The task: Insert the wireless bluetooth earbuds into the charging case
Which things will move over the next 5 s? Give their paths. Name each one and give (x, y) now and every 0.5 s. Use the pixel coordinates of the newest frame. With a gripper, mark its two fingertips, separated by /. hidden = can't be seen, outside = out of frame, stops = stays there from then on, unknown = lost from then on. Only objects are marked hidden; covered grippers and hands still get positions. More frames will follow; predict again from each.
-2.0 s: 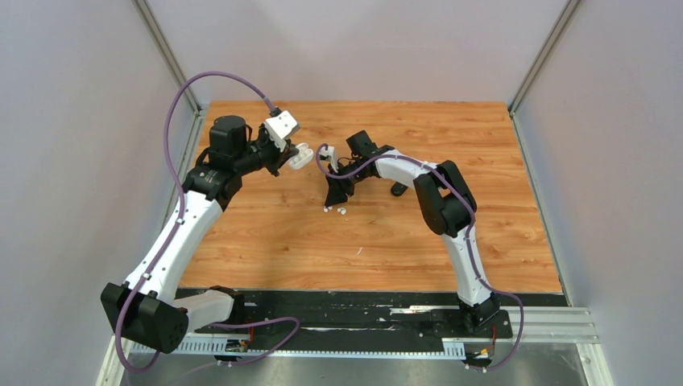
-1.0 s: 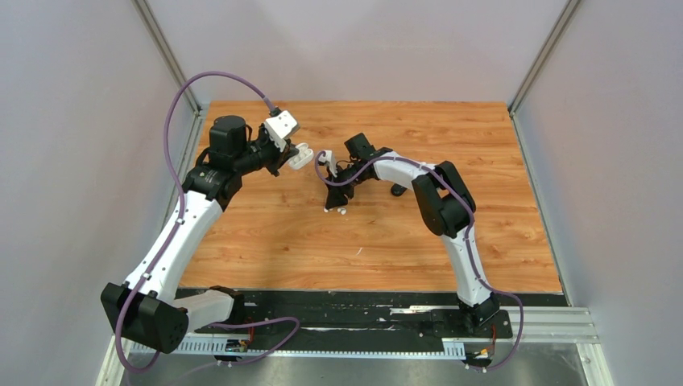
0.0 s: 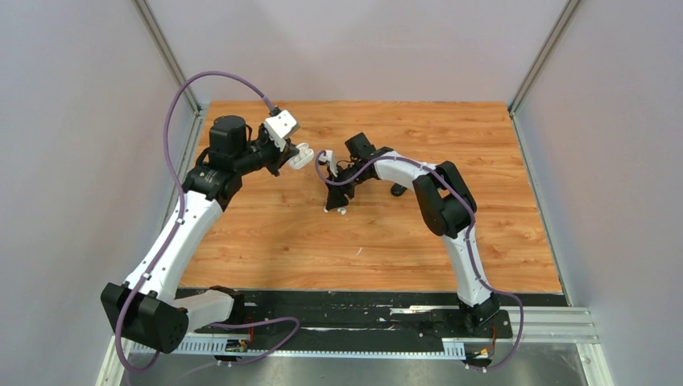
white charging case: (301, 157) (301, 157) (302, 157) (302, 157) (303, 157) (305, 156) (309, 154) (321, 150) (332, 151) stops
white earbud: (327, 210) (327, 211) (327, 211) (327, 212) (328, 213) (332, 209) (341, 197) (340, 159) (330, 139) (325, 147) hidden
robot's left gripper: (297, 149)/(297, 149) (298, 149)/(298, 149) (298, 149)/(298, 149) (298, 149)/(298, 149) (299, 149)/(299, 149) (299, 149)/(299, 149) (301, 150)/(301, 150) (319, 139)/(319, 139) (333, 142)/(333, 142) stops
robot's right gripper: (327, 208)/(328, 201) (327, 205)/(328, 199) (328, 208)/(329, 201) (330, 211)/(330, 207) (330, 213)/(330, 208) (327, 211)/(327, 207) (329, 209)/(329, 208) (359, 136)/(359, 135) (328, 145)/(327, 144) (326, 146)/(325, 146) (326, 152)/(326, 151)

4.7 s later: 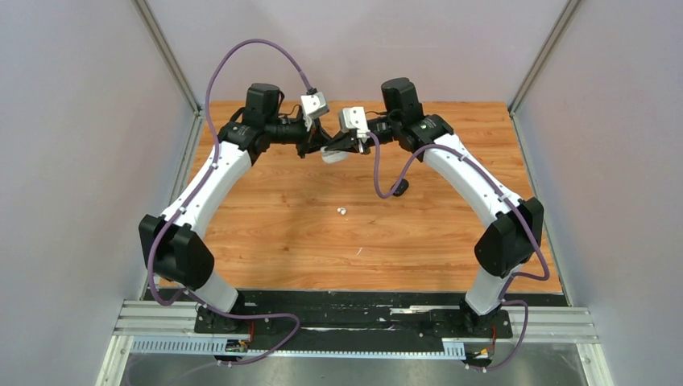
white charging case: (335, 155) (333, 155) (332, 156) (332, 153) (332, 150) (327, 149) (320, 149) (314, 150) (313, 152) (314, 150) (316, 147)
robot's left gripper: (335, 145)/(335, 145) (334, 143)/(334, 143) (333, 145)/(333, 145) (333, 144)/(333, 144) (334, 144)/(334, 144) (324, 144)/(324, 144) (314, 141)/(314, 141) (310, 143)/(310, 143) (309, 146)/(309, 146) (310, 145)/(310, 145) (312, 140)/(312, 140)
robot's right gripper: (325, 149)/(325, 148) (326, 153)/(325, 152) (324, 157)/(323, 154) (324, 160)/(322, 151) (339, 150)/(340, 133) (368, 174)/(370, 166) (351, 206)/(349, 199) (348, 214)/(345, 207) (345, 216)/(342, 210) (345, 213)/(344, 212) (358, 210)/(359, 208)

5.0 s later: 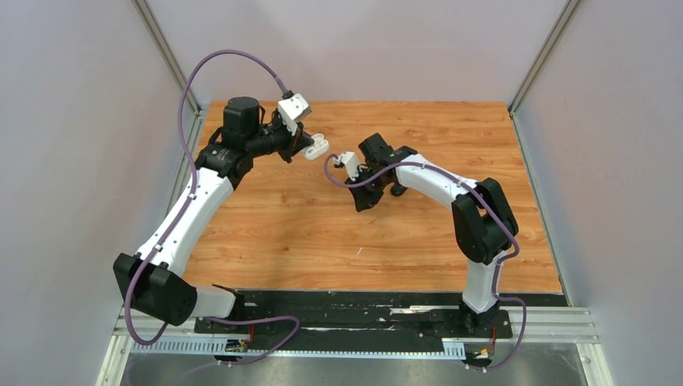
robot's right gripper: (358, 210)/(359, 209) (358, 210)/(360, 209) (353, 205)/(360, 200) (354, 188)/(364, 186) (354, 172)/(365, 168) (366, 167)/(373, 163) (352, 172)/(359, 168) (350, 171)/(357, 167) (351, 177)/(358, 174) (349, 175)/(357, 171) (345, 176)/(351, 171)

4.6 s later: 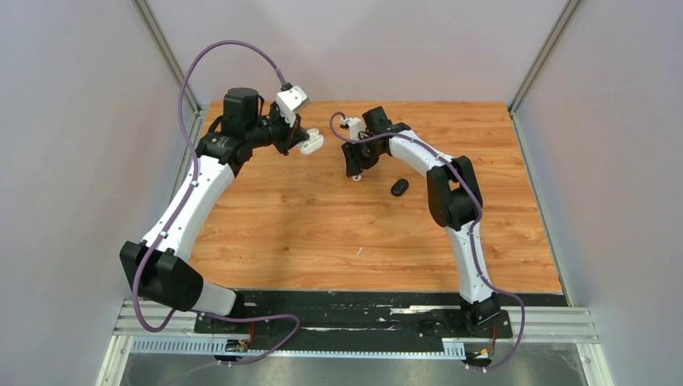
robot's right gripper: (348, 175)/(355, 170) (345, 176)/(352, 171) (347, 177)/(354, 171) (347, 178)/(354, 173) (348, 179)/(354, 173) (352, 182)/(357, 175) (356, 192)/(359, 181) (359, 194)/(359, 182) (353, 182)/(355, 174) (354, 185)/(357, 178) (352, 189)/(354, 183)

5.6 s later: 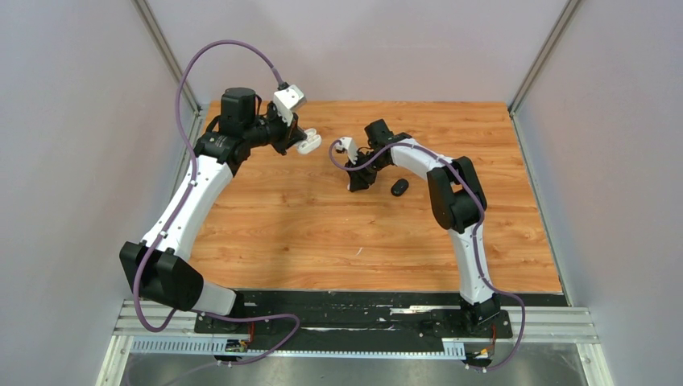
white charging case: (309, 142) (309, 142) (309, 142) (310, 144) (314, 146) (324, 151) (331, 153) stops
white earbud: (350, 188) (353, 189) (352, 189) (351, 189) (356, 160) (346, 136) (338, 136) (336, 145) (334, 151) stops
robot's left gripper: (305, 135)/(305, 135) (305, 135)/(305, 135) (305, 135)/(305, 135) (306, 136)/(306, 136) (310, 139)/(310, 139) (324, 145)/(324, 145) (331, 145)/(331, 145) stops
robot's right gripper: (352, 190)/(353, 186) (350, 188)/(351, 184) (349, 186)/(350, 183) (350, 186)/(351, 184) (356, 172)/(356, 171) (350, 120)/(350, 119) (339, 138)/(339, 137) (340, 146)/(340, 145) stops

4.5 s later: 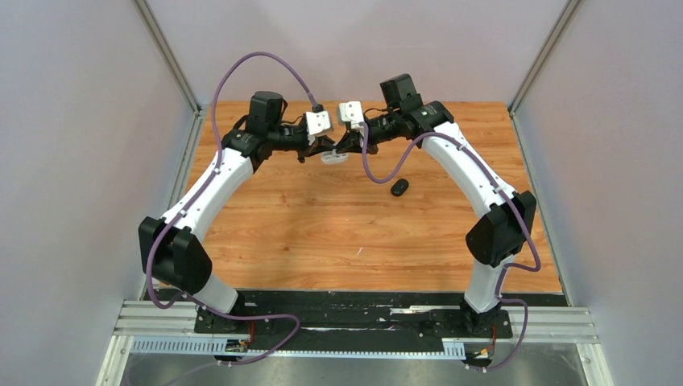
white charging case: (334, 156) (334, 156) (335, 157) (334, 157) (333, 157) (336, 155) (337, 148) (340, 135) stops
robot's left gripper: (335, 147)/(335, 147) (335, 147)/(335, 147) (335, 146)/(335, 146) (336, 147)/(336, 147) (335, 149)/(335, 149) (336, 145)/(336, 145) (337, 142)/(337, 142) (338, 128)/(338, 128) (340, 126)/(340, 126) (340, 124)/(340, 124) (330, 100)/(342, 122)
robot's right gripper: (338, 151)/(338, 150) (339, 151)/(339, 150) (340, 152)/(340, 151) (340, 155)/(340, 154) (338, 157)/(338, 156) (337, 150)/(336, 141) (358, 149)/(360, 137) (348, 146)/(348, 136) (346, 141)/(345, 136) stops

